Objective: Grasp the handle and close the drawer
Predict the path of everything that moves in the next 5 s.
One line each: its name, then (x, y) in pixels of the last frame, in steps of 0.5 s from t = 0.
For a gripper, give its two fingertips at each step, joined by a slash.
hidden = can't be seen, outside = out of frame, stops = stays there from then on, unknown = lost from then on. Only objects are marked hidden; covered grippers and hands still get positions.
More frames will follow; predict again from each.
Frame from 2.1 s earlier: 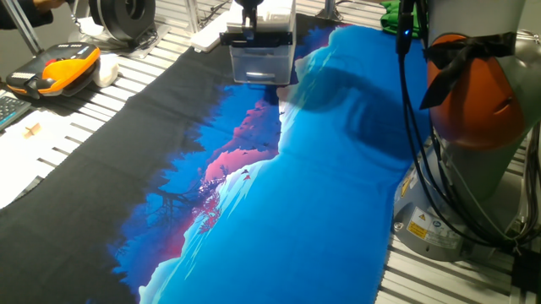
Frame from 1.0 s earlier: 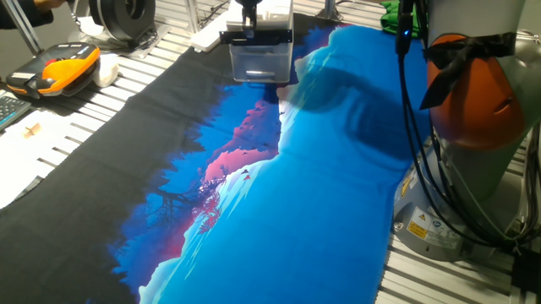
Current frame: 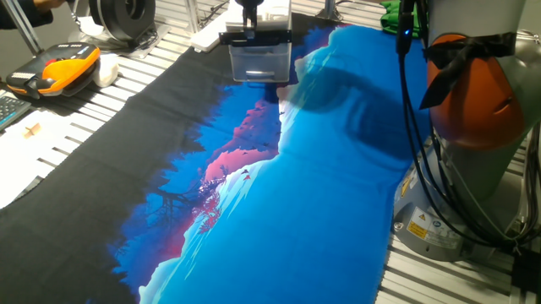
gripper: (250, 42)/(250, 41) (250, 41)/(250, 40) (250, 41)/(250, 40) (250, 41)/(250, 40) (250, 42)/(250, 40) (250, 42)/(250, 40) (250, 42)/(250, 40) (249, 42)/(250, 39) (249, 43)/(250, 35) (245, 39)/(247, 33) (242, 35)/(242, 35)

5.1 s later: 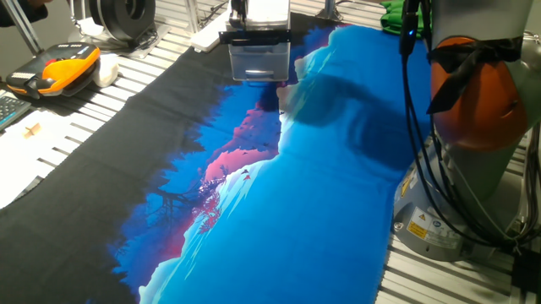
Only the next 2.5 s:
gripper: (241, 34)/(241, 34) (240, 35)/(240, 35) (239, 38)/(239, 38) (238, 42)/(238, 42) (237, 46)/(237, 46) (239, 46)/(239, 46)

